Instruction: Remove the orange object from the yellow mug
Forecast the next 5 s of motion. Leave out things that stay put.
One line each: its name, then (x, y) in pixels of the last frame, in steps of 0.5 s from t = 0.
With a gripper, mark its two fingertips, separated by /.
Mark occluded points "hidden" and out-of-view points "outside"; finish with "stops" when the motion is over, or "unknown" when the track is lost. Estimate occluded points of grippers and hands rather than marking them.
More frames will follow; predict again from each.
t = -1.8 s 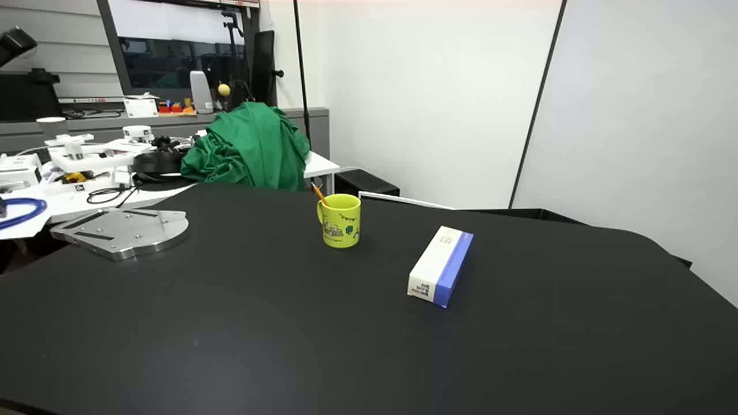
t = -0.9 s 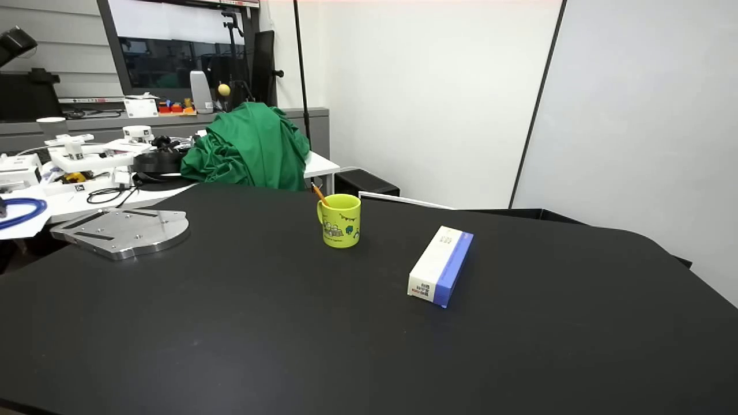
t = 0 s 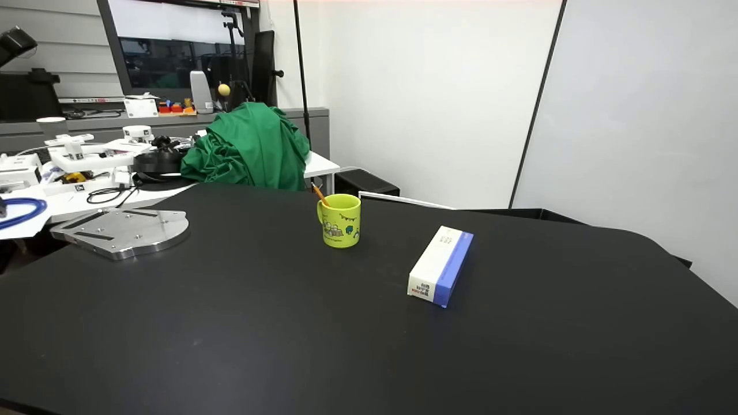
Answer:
gripper: outside (338, 51)/(291, 60) (317, 83)/(272, 91) (318, 94)/(272, 101) (325, 157)/(281, 163) (335, 179)/(295, 188) (344, 176)/(307, 191) (346, 177)/(309, 192) (345, 178)/(312, 193) (337, 192)/(322, 199) (330, 199)/(330, 199)

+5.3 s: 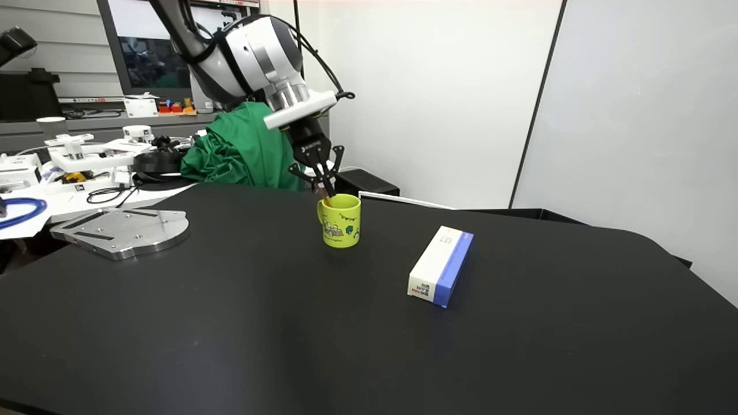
orange hex key: (333, 213) (333, 213) (333, 213) (333, 212) (335, 199) (337, 186) (329, 159) (279, 173) (239, 213) (228, 245) (228, 265)
gripper: (333, 195)/(332, 196) (340, 187)/(322, 195) (342, 179)/(308, 193) (334, 188)/(316, 194) (327, 192)/(323, 193) (333, 165)/(329, 166) (330, 137)/(326, 138) (280, 149)/(275, 150) (237, 192)/(232, 192) (235, 225)/(230, 224) (235, 241)/(230, 241)

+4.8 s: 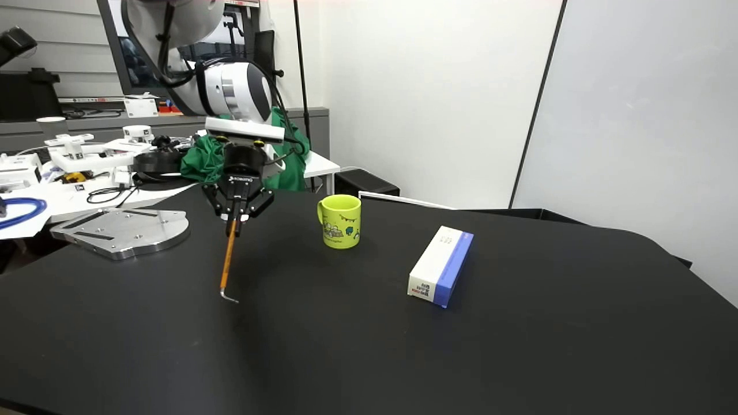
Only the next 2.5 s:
orange hex key: (228, 259) (228, 274) (226, 279) (245, 265) stops
gripper: (235, 236)/(230, 235) (235, 248)/(230, 248) (234, 254)/(229, 253) (250, 252)/(245, 252) (257, 245)/(244, 245) (268, 187)/(233, 186)

